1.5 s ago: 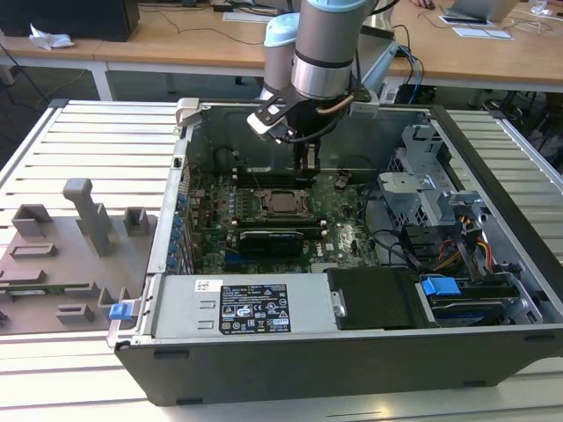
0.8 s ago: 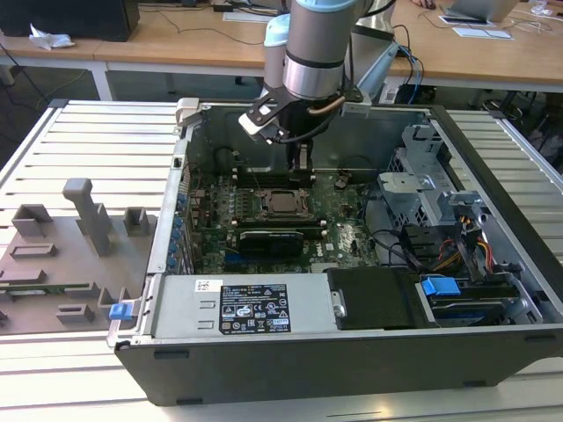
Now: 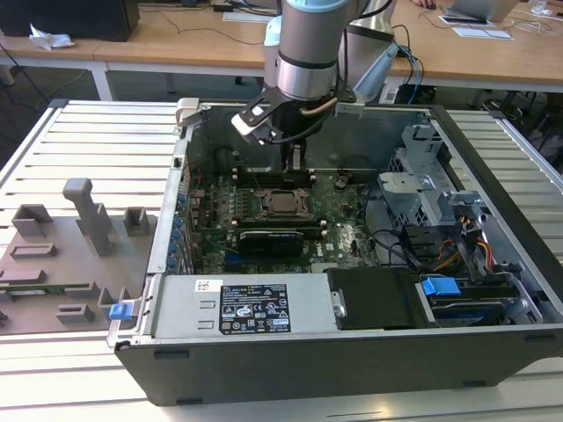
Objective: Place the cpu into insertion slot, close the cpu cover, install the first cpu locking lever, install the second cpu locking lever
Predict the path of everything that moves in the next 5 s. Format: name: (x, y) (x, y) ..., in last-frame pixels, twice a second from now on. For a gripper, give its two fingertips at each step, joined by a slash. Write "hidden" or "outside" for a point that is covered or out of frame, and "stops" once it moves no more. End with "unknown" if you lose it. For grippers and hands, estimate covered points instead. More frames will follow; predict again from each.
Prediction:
metal CPU socket cover: (294, 194) (292, 196) (290, 197) (288, 198) (286, 199) stops
gripper: (287, 188)/(287, 188) (285, 190)/(285, 190) (281, 191)/(281, 191) (279, 194)/(279, 194) (272, 197)/(272, 197) (266, 200)/(266, 200) (266, 201)/(266, 201) (270, 201)/(270, 200) (281, 200)/(281, 200) (288, 199)/(288, 199) (289, 190)/(289, 190)

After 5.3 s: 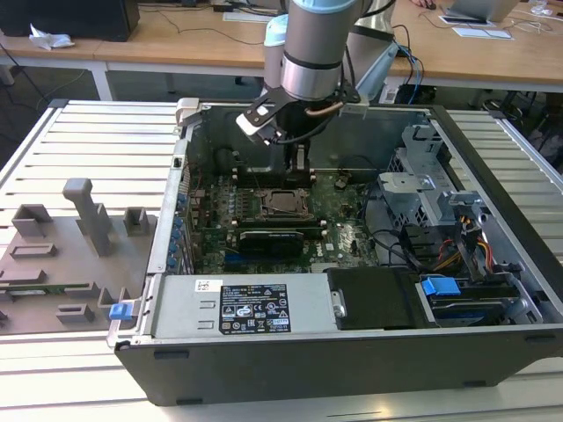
gripper: (290, 187)/(290, 187) (290, 181)/(290, 181) (291, 174)/(291, 174) stops

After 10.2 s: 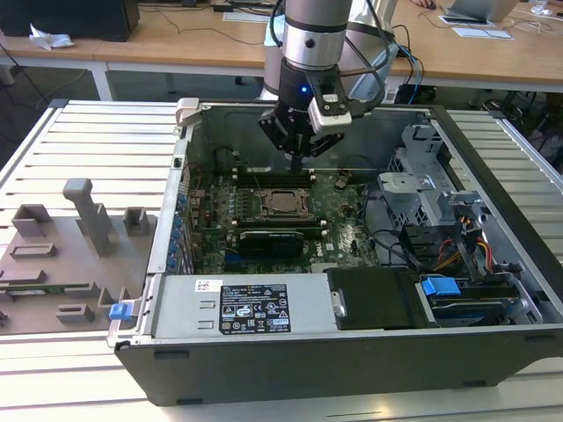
gripper: (296, 173)/(296, 173) (297, 173)/(296, 173) (297, 173)/(297, 173) (298, 173)/(298, 173) (294, 173)/(294, 173) (282, 173)/(281, 173) (268, 173)/(267, 173) (257, 174)/(257, 174) (248, 174)/(248, 174) (245, 173)/(245, 173) (243, 172)/(242, 172)

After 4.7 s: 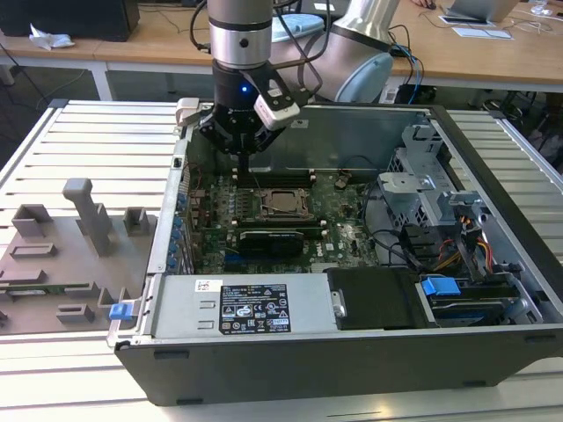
metal CPU locking lever: (257, 182) (257, 182) (257, 182) (257, 182) (257, 182) (257, 182) (258, 181) (258, 181) (258, 180) (261, 179) (273, 182)
gripper: (244, 172)/(244, 172) (241, 171)/(241, 171) (241, 169)/(240, 169) (240, 168)/(240, 168) (239, 169)/(239, 169) (239, 171)/(239, 171) (239, 169)/(239, 169) (243, 166)/(243, 166) (250, 166)/(249, 166) (257, 166)/(256, 166) (264, 166)/(264, 166)

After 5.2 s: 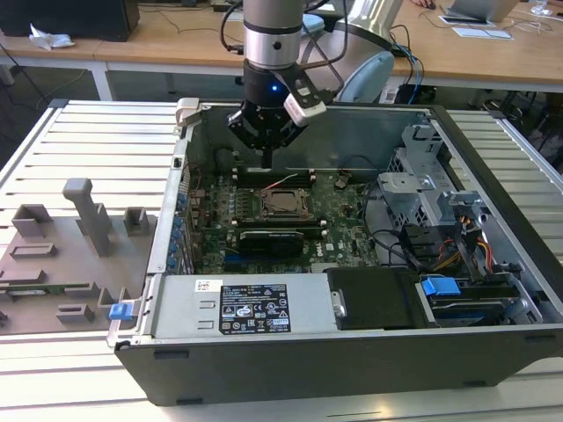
gripper: (267, 166)/(267, 166) (268, 167)/(268, 167) (268, 167)/(268, 167) (268, 167)/(268, 167) (268, 167)/(268, 167) (268, 170)/(267, 170) (267, 178)/(267, 178) (270, 183)/(269, 183) (274, 184)/(273, 184) (278, 185)/(278, 185) (282, 186)/(282, 186)

